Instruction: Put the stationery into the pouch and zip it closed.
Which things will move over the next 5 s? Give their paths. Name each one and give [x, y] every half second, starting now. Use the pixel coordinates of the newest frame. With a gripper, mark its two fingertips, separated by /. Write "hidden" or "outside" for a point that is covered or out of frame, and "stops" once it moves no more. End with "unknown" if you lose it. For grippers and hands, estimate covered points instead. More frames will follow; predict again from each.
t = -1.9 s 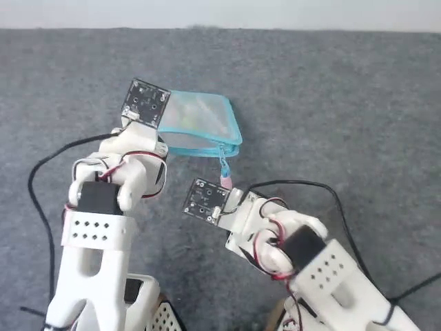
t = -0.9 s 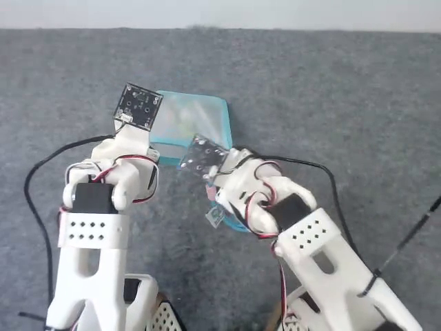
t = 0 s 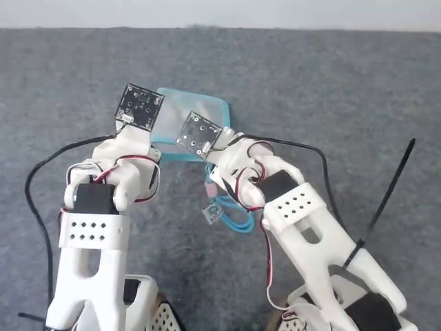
translucent zip pouch with blue trim: [188, 126] [193, 121] [200, 116] [188, 123] [187, 127] [194, 130] [210, 129] [224, 130] [228, 130] [226, 137] [230, 142]
left gripper: [141, 134]/[147, 135] [105, 118]/[143, 121] [164, 158]/[194, 168] [177, 153]/[215, 171] [175, 153]/[209, 170] [169, 157]/[178, 161] [160, 156]/[164, 158] [162, 157]/[166, 158] [164, 161]/[168, 162] [161, 162]/[182, 168] [173, 167]/[203, 178]
right gripper: [213, 146]/[218, 141] [219, 137]/[223, 134] [227, 123]/[230, 120] [215, 130]/[218, 127] [214, 136]/[217, 133] [218, 144]/[221, 142] [239, 149]/[243, 146] [258, 149]/[261, 146] [263, 149]/[266, 147] [267, 161]/[271, 159] [268, 165]/[271, 163]

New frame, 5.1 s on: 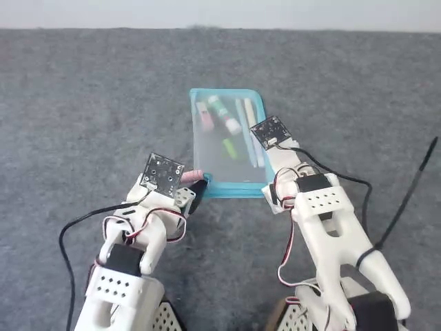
left gripper: [176, 168]/[207, 180] [168, 168]/[203, 179] [174, 169]/[210, 184] [179, 170]/[216, 189] [171, 163]/[194, 174] [139, 150]/[169, 152] [135, 148]/[166, 150] [135, 143]/[166, 145] [135, 143]/[167, 143] [136, 155]/[167, 157] [137, 156]/[170, 159]
right gripper: [268, 165]/[271, 163] [281, 160]/[286, 158] [276, 160]/[280, 158] [271, 161]/[274, 159] [274, 158]/[278, 156] [277, 157]/[280, 156] [280, 159]/[284, 158] [283, 166]/[287, 165] [281, 154]/[286, 153] [283, 170]/[287, 169] [279, 170]/[284, 169]

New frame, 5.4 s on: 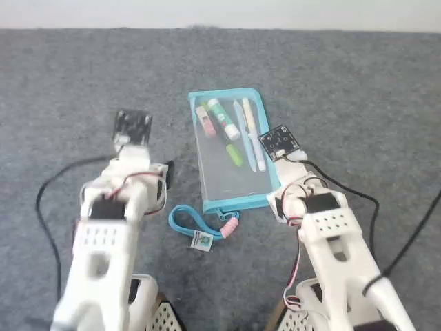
left gripper: [137, 157]/[172, 161] [141, 159]/[175, 164] [132, 154]/[165, 155] [134, 153]/[166, 156] [136, 154]/[170, 157] [131, 159]/[165, 161] [124, 156]/[157, 156] [140, 152]/[170, 156] [143, 171]/[174, 177] [143, 196]/[174, 202] [143, 201]/[174, 208]
right gripper: [277, 170]/[280, 168] [276, 170]/[280, 168] [281, 165]/[285, 163] [283, 172]/[287, 171] [284, 168]/[288, 166] [278, 170]/[281, 168] [280, 168]/[284, 167] [300, 174]/[305, 172] [305, 189]/[309, 187] [305, 206]/[309, 204] [304, 217]/[308, 216]

